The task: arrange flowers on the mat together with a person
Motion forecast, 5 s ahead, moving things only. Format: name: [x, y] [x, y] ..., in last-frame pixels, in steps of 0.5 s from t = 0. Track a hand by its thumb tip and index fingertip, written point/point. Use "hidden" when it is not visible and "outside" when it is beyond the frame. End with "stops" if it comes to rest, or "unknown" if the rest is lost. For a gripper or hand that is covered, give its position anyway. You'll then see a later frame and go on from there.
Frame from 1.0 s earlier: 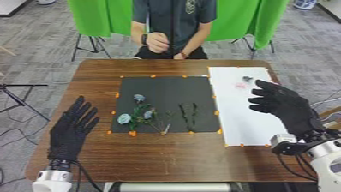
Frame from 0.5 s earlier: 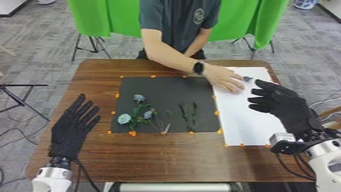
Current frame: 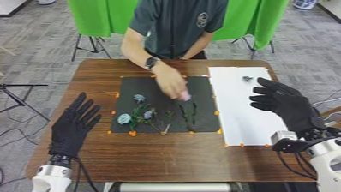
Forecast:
small pale pink flower: [184, 96] [162, 107] stops
large pink flower: hidden hidden hidden hidden [264, 85] [264, 85] [264, 85] [256, 79] [224, 77] [184, 95] [184, 99]
left black-gloved robot hand: [67, 109]/[84, 93] [66, 109]/[83, 92] [67, 108]/[84, 92] [67, 108]/[84, 92] [67, 109]/[83, 93] [67, 109]/[85, 93] [68, 109]/[86, 92] [68, 109]/[86, 92] [70, 108]/[87, 92] [73, 108]/[90, 92] [74, 108]/[91, 92]
right black-gloved robot hand: [275, 93]/[258, 80] [268, 93]/[255, 81] [254, 92]/[250, 80] [258, 84]/[262, 65] [267, 85]/[268, 68] [265, 87]/[265, 70] [263, 88]/[262, 73] [255, 81]/[253, 67] [225, 80]/[221, 68] [187, 97]/[179, 84] [185, 101]/[178, 88]
human hand with black watch on the left: [184, 91]/[186, 96] [163, 79]/[163, 86] [161, 43]/[162, 48] [168, 55]/[170, 59] stops

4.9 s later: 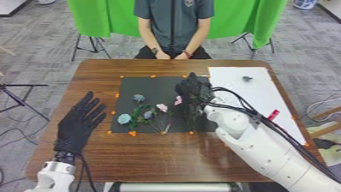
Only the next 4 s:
small dark blue flower: [247, 79] [247, 79] hidden hidden [247, 79] [247, 79] hidden hidden [206, 117]
left black-gloved robot hand: [74, 108]/[91, 92] [73, 109]/[90, 93] [69, 110]/[86, 94] [65, 111]/[82, 94] [61, 115]/[77, 97] [61, 116]/[78, 99] [63, 113]/[81, 95] [60, 110]/[78, 92] [64, 108]/[82, 91]
right black-gloved robot hand: [184, 101]/[177, 89] [188, 102]/[183, 88] [204, 95]/[197, 80] [219, 89]/[211, 73] [243, 92]/[232, 78] [255, 94]/[242, 81] [255, 91]/[239, 78] [254, 88]/[238, 75] [251, 89]/[236, 76]
human hand with black watch on the left: [169, 55]/[170, 59] [169, 55]/[170, 59] [169, 55]/[170, 59] [169, 55]/[170, 59] [169, 54]/[169, 58] [187, 48]/[189, 52] [233, 65]/[239, 69] [234, 76]/[237, 85] [211, 98]/[207, 116]

